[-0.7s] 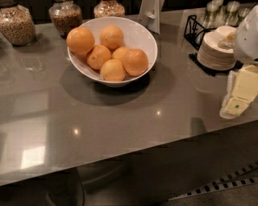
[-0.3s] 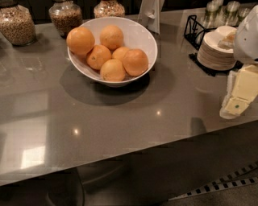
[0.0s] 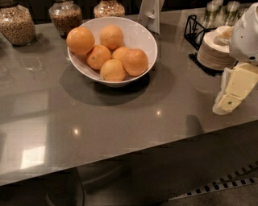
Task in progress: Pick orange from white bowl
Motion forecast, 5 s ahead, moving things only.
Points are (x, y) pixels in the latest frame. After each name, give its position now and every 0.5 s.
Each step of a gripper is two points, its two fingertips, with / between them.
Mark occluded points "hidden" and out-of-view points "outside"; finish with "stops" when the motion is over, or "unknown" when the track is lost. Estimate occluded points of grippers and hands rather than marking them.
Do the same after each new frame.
robot gripper: (218, 111)/(216, 41) (188, 95)/(191, 31) (171, 85)/(177, 24) (160, 79)/(169, 20) (147, 75)/(160, 20) (136, 71)/(151, 25) (131, 66)/(142, 37) (128, 72)/(141, 42) (128, 74)/(140, 46) (129, 75)/(140, 49) (129, 74)/(140, 49)

